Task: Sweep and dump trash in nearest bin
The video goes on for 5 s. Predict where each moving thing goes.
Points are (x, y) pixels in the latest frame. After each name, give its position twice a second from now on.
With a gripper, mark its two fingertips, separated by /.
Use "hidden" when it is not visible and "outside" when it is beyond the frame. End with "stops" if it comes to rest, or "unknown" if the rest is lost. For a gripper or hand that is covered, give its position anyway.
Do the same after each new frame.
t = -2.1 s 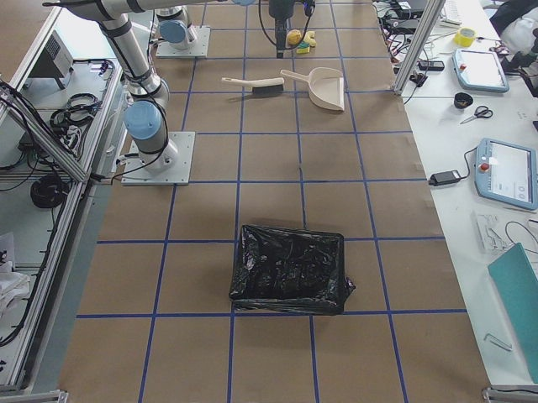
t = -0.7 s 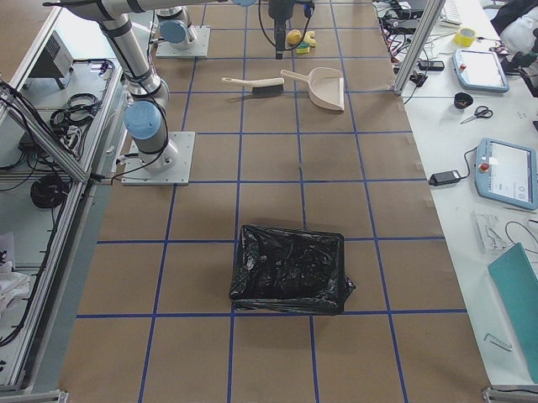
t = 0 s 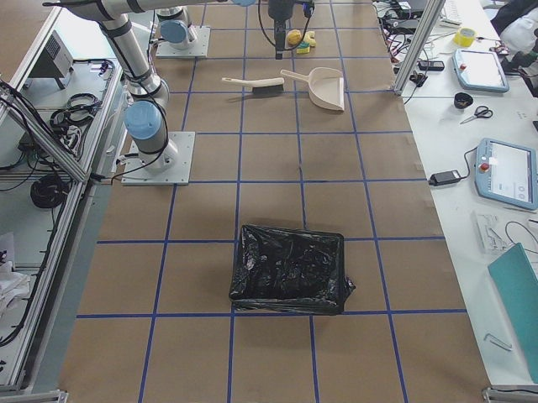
beige dustpan: (324, 86) (324, 86) (324, 86) (324, 86) (324, 86) (324, 86) (324, 86) (325, 85) (328, 82) (332, 79) (335, 61)
robot's left gripper: outside outside outside/(310, 0) (320, 7)/(321, 18) (318, 30)/(318, 42) (312, 51)/(311, 63) (300, 65)/(297, 77) (295, 70)/(292, 82) (292, 76)/(290, 82) (293, 74)/(292, 78) (311, 54)/(310, 58)
robot's right gripper: (278, 43)/(279, 59) (278, 43)/(279, 59) (271, 45)/(273, 61) (254, 48)/(258, 62) (240, 68)/(244, 81) (232, 75)/(237, 88) (231, 80)/(234, 90) (231, 85)/(232, 89) (230, 85)/(231, 89) (228, 84)/(227, 88) (230, 80)/(228, 84)

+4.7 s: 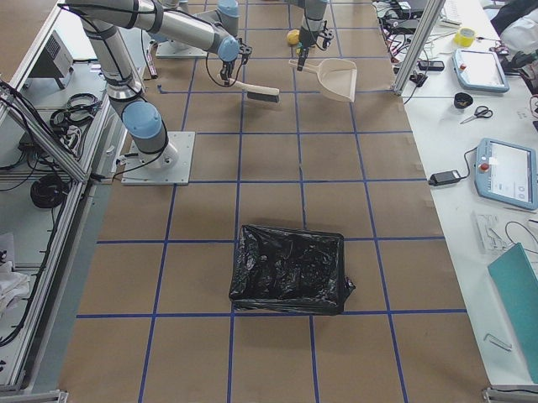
beige hand brush with dark bristles: (256, 92) (257, 86) (259, 80) (259, 74) (259, 69) (261, 70) (262, 71) (269, 66) (278, 61) (283, 56) (284, 53)
beige dustpan: (334, 77) (336, 45) (338, 13) (326, 4) (311, 3) (310, 9) (309, 14) (308, 16) stops
robot's left gripper: (300, 67)/(299, 72) (318, 35)/(316, 39) outside outside outside outside outside stops
robot's right gripper: (228, 83)/(227, 86) (234, 76)/(231, 79) (237, 67)/(233, 70) (239, 56)/(235, 58) (239, 54)/(235, 56) (239, 55)/(235, 57) (242, 56)/(238, 58) (257, 53)/(253, 55) (264, 46)/(260, 48) (265, 40)/(261, 42) (264, 38)/(260, 41)

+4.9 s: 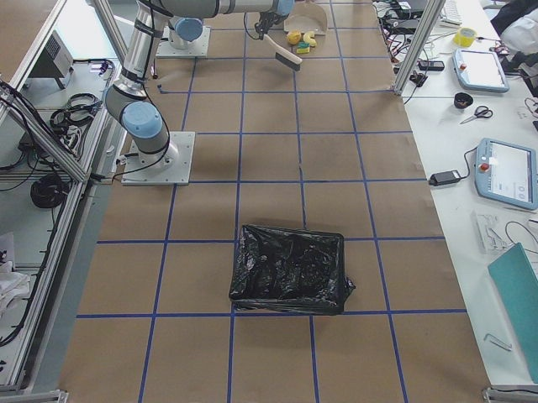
beige hand brush with dark bristles: (283, 54) (285, 51) (286, 48) (288, 42) (290, 35) (291, 28) (292, 22) (288, 30) (283, 41) (277, 52) (266, 75)
beige dustpan: (306, 17) (306, 17) (306, 17) (306, 18) (307, 18) (307, 18) (307, 18) (310, 15) (314, 12) (317, 8) hidden
round orange-yellow potato: (293, 37) (293, 37) (293, 37) (294, 33) (294, 24) (296, 18) (300, 14) (303, 11) (306, 9) (308, 7) hidden
curved pale bread piece: (309, 38) (309, 38) (309, 38) (312, 36) (316, 31) (318, 27) (317, 22) (320, 18) (323, 14) (325, 11) hidden
yellow-green sponge: (303, 49) (303, 48) (303, 47) (305, 43) (308, 34) (308, 27) (306, 22) (307, 19) (309, 17) (310, 15) hidden
robot's left gripper: outside outside outside outside outside outside outside outside (313, 1)/(307, 1) outside outside
robot's right gripper: (264, 39)/(261, 41) (262, 37)/(259, 39) (263, 35)/(260, 38) (265, 33)/(263, 36) (265, 31)/(264, 35) (263, 27)/(263, 31) (263, 24)/(264, 29) (257, 21)/(258, 25) (256, 31)/(256, 35) (248, 47)/(247, 51) (236, 70)/(235, 74)

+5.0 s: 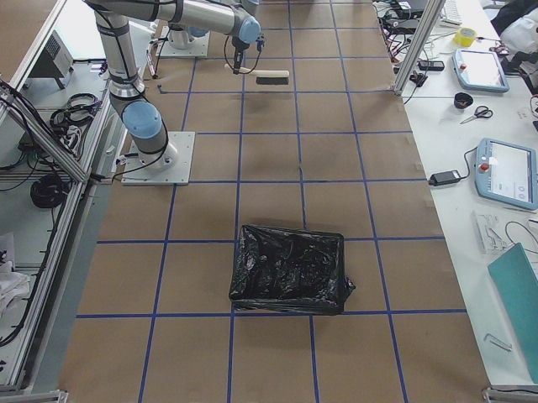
robot's right gripper: (236, 71)/(235, 74) (235, 75)/(235, 79) (237, 78)/(236, 82) (237, 77)/(236, 81) (237, 77)/(236, 81) (236, 79)/(235, 82) (237, 79)/(236, 83) (238, 78)/(237, 83) (245, 69)/(242, 78) (249, 38)/(246, 51) (256, 23)/(252, 36)

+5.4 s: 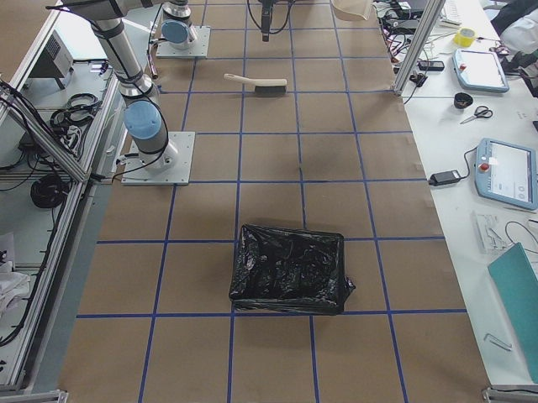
beige dustpan: (350, 5) (344, 33) (338, 55) (333, 70) (331, 77) (329, 84) (328, 86) stops
robot's left gripper: outside (309, 26)/(308, 30) (304, 49)/(302, 53) (300, 61)/(299, 65) (298, 69)/(297, 74) (296, 74)/(294, 78) (295, 75)/(294, 79) stops
robot's right gripper: (268, 27)/(265, 41) (277, 41)/(278, 57) (270, 46)/(271, 63) stops

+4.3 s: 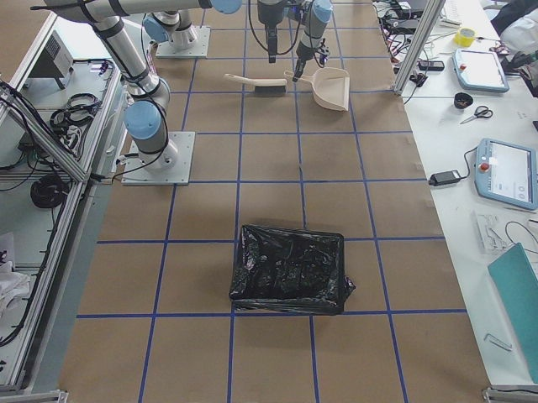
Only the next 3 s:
robot's left gripper: (295, 77)/(294, 82) (295, 77)/(294, 82) (297, 68)/(295, 80) (308, 38)/(308, 51) (313, 1)/(316, 12) outside outside

